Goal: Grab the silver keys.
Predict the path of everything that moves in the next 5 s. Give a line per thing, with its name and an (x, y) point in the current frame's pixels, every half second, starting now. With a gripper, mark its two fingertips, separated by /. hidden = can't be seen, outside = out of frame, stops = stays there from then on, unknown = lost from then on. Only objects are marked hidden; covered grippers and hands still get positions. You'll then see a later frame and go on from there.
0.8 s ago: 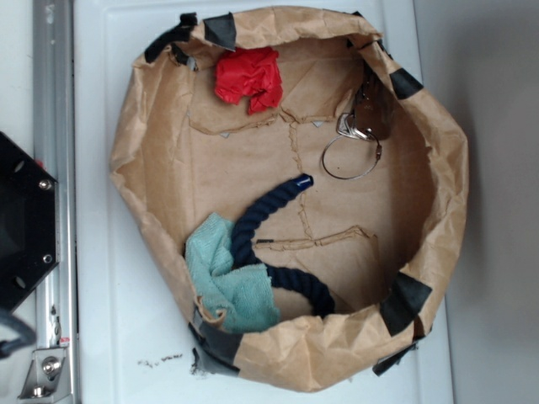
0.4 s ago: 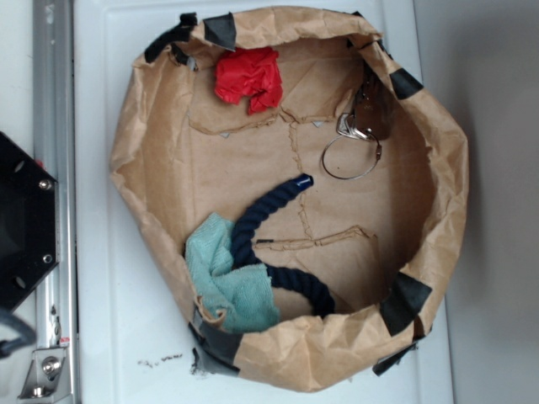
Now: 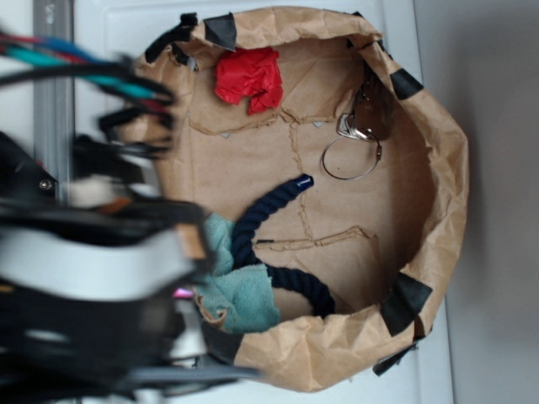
black robot gripper: (143, 231)/(139, 311) (208, 198)/(202, 275) (273, 165)/(265, 238) (299, 155)/(291, 225) (299, 156)/(291, 226) (310, 158)/(302, 227) (321, 158)/(315, 224) (322, 137)/(316, 199) (329, 130)/(323, 192) (340, 132)/(335, 190) (355, 129)/(351, 182)

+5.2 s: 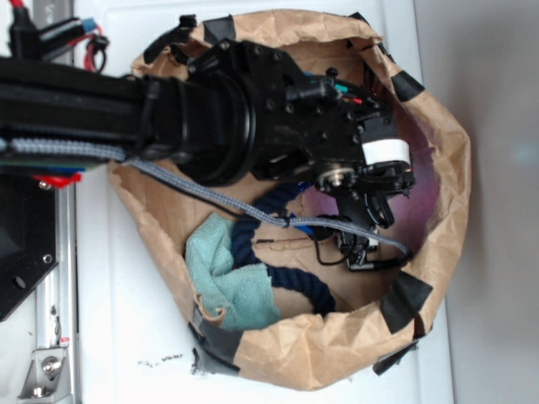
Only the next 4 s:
silver keys on wire ring: hidden hidden hidden hidden (339, 139) (331, 124) hidden hidden hidden
black robot gripper: (360, 126)/(357, 178) (360, 139)/(358, 159) (356, 142)/(355, 151) (341, 125)/(340, 133) (324, 112)/(323, 121) (314, 95)/(312, 104) (314, 128)/(313, 138) (317, 157)/(316, 167) (320, 185)/(318, 195)

